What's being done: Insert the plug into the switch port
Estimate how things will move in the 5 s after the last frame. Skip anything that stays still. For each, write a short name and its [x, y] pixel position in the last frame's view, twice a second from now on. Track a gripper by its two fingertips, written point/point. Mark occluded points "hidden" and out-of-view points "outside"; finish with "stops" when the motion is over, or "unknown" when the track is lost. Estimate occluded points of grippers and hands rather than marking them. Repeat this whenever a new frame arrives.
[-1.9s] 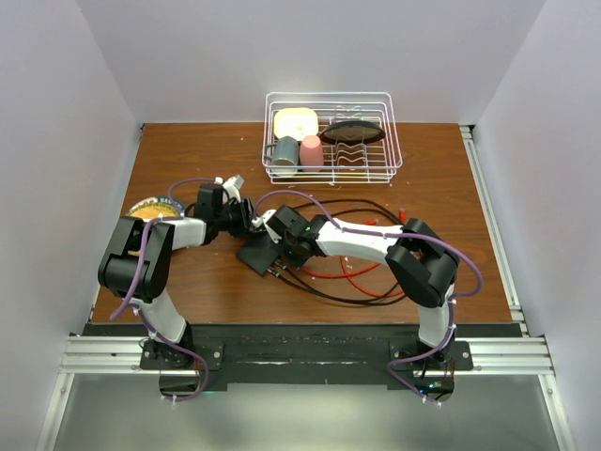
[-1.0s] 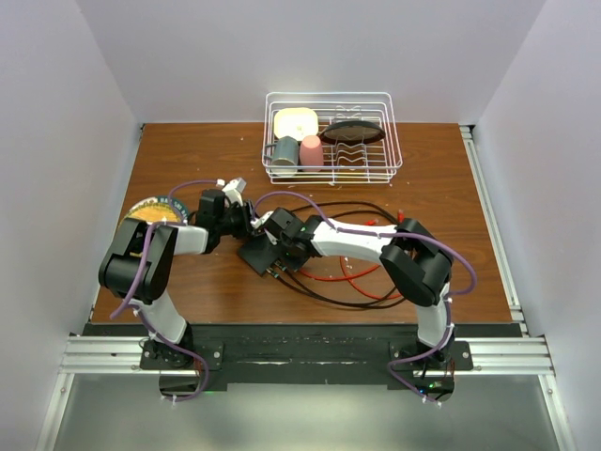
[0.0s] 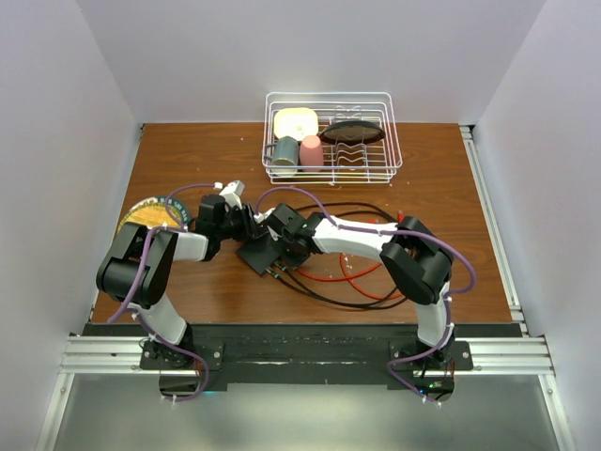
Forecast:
robot's left gripper: [265, 235]/[272, 234] [263, 235]/[270, 234] [262, 235]/[269, 234] [261, 234]/[273, 232] [257, 246]/[277, 241] [245, 238]/[268, 234] [259, 218]/[282, 219] [307, 204]/[329, 213] [342, 227]/[359, 241] [353, 234]/[354, 235] [334, 229]/[334, 229]
robot's right gripper: [291, 262]/[291, 262] [289, 261]/[289, 261] [289, 260]/[289, 260] [290, 259]/[292, 258] [272, 231]/[290, 219] [308, 200]/[338, 195] [346, 205]/[375, 210] [376, 194]/[404, 204] [391, 199]/[419, 211] [392, 202]/[420, 214] [383, 202]/[410, 212]

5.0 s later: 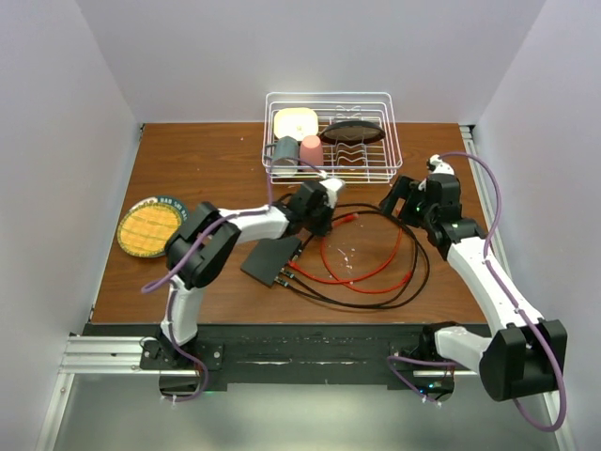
red cable: [358, 263] [350, 254] [350, 253] [350, 252] [350, 251] [349, 250] [350, 249] [350, 250] [349, 250] [348, 248] [345, 246]
robot's left gripper: [331, 228]/[331, 228] [318, 219]/[318, 219] [319, 218]/[319, 218] [316, 217]/[316, 217] [313, 215]/[313, 215] [310, 214]/[310, 214] [277, 202]/[297, 200] [287, 191]/[299, 194] [302, 195]/[308, 199] [315, 203]/[315, 203] [294, 195]/[295, 194]
robot's right gripper: [381, 203]/[407, 212] [326, 211]/[348, 216] [314, 200]/[323, 203] [304, 202]/[314, 206] [309, 206]/[315, 209] [310, 208]/[310, 208] [311, 207]/[311, 207] [312, 225]/[312, 225] [309, 227]/[309, 227] [309, 225]/[309, 225] [309, 211]/[330, 201]

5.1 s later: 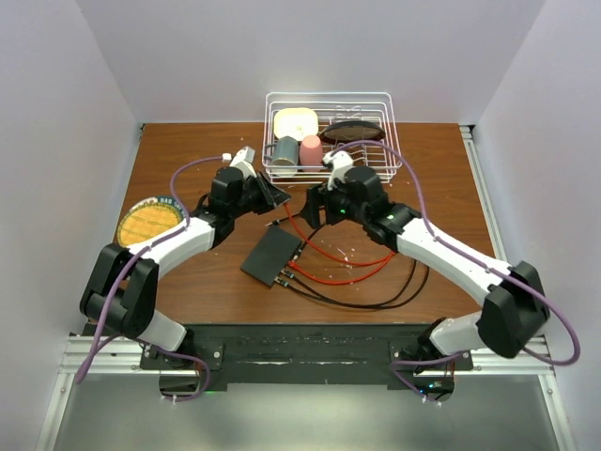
red cable: [344, 245] [341, 245] [341, 245] [341, 245] [342, 248] [347, 254] [350, 254] [359, 255] [358, 259] stops
robot's left gripper: [287, 196]/[288, 196] [275, 198]/[276, 198] [278, 198]/[279, 197] [279, 197]/[280, 196] [266, 199]/[281, 191] [264, 198]/[279, 192] [265, 202]/[279, 199] [263, 213]/[277, 211] [263, 223]/[276, 220] [264, 230]/[276, 227] [265, 231]/[277, 229]
robot's right gripper: [300, 213]/[322, 203] [276, 221]/[293, 213] [277, 215]/[289, 210] [279, 210]/[282, 209] [285, 214]/[285, 214] [288, 229]/[288, 229] [297, 233]/[297, 233] [310, 247]/[310, 247] [314, 262]/[314, 262] [311, 262]/[311, 262] [309, 266]/[309, 266]

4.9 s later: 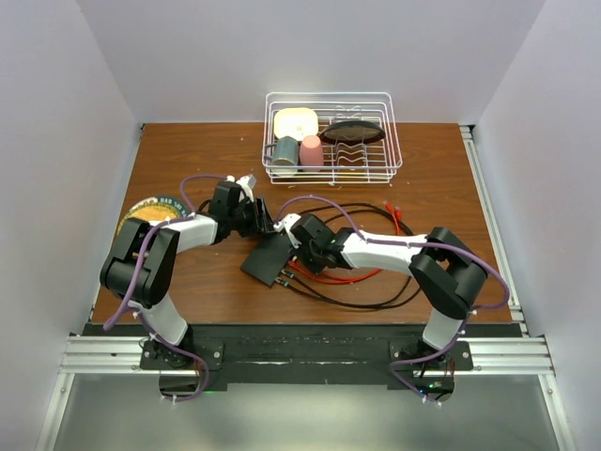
robot's left gripper: [265, 231]/[277, 228] [267, 231]/[279, 229] [266, 229]/[278, 226] [265, 227]/[279, 224] [265, 225]/[284, 222] [265, 225]/[284, 222] [265, 226]/[284, 222] [268, 226]/[284, 223] [268, 225]/[284, 222] [268, 224]/[284, 221] [260, 220]/[279, 216]

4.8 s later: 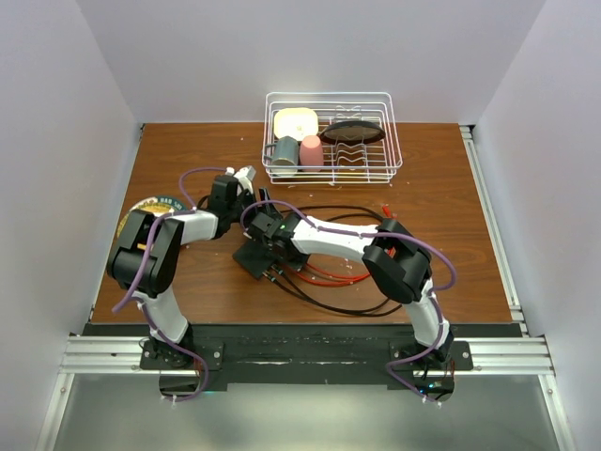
red cable: [349, 258] [349, 258] [350, 257] [356, 248] [360, 242] [369, 242] [396, 252] [400, 250] [389, 244] [383, 255] [404, 255]
robot's left gripper: [265, 222]/[283, 219] [259, 222]/[278, 218] [259, 222]/[277, 218] [251, 226]/[270, 222] [248, 230]/[267, 226] [248, 230]/[267, 227] [248, 232]/[267, 228] [249, 233]/[268, 229] [257, 226]/[272, 225] [276, 239]/[276, 239] [272, 240]/[272, 240]
robot's right gripper: [305, 262]/[305, 262] [302, 265]/[302, 265] [302, 264]/[302, 264] [319, 241]/[319, 241] [314, 228]/[314, 228] [312, 219]/[312, 219] [359, 216]/[359, 216] [383, 217]/[383, 217] [352, 213]/[352, 213] [334, 238]/[334, 238] [373, 222]/[373, 222]

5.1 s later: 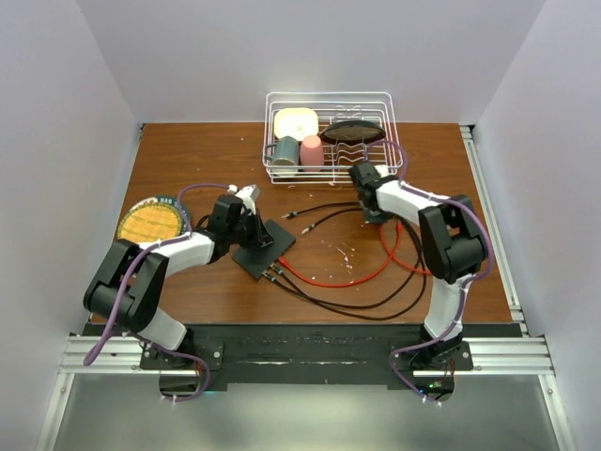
red cable: [408, 255] [397, 254] [372, 253] [351, 256] [346, 256] [345, 256] [344, 256] stops
robot's left gripper: [271, 240]/[271, 240] [269, 241]/[270, 241] [251, 223]/[268, 222] [251, 229]/[265, 227] [256, 233]/[268, 231] [257, 233]/[268, 231] [257, 233]/[268, 231] [258, 233]/[268, 231] [258, 231]/[268, 229] [260, 228]/[268, 227] [261, 227]/[270, 225]
robot's right gripper: [381, 222]/[381, 222] [377, 221]/[377, 221] [325, 244]/[325, 244] [303, 264]/[303, 264] [303, 264]/[303, 264] [300, 264]/[300, 264] [300, 264]/[300, 264] [297, 264]/[297, 264] stops

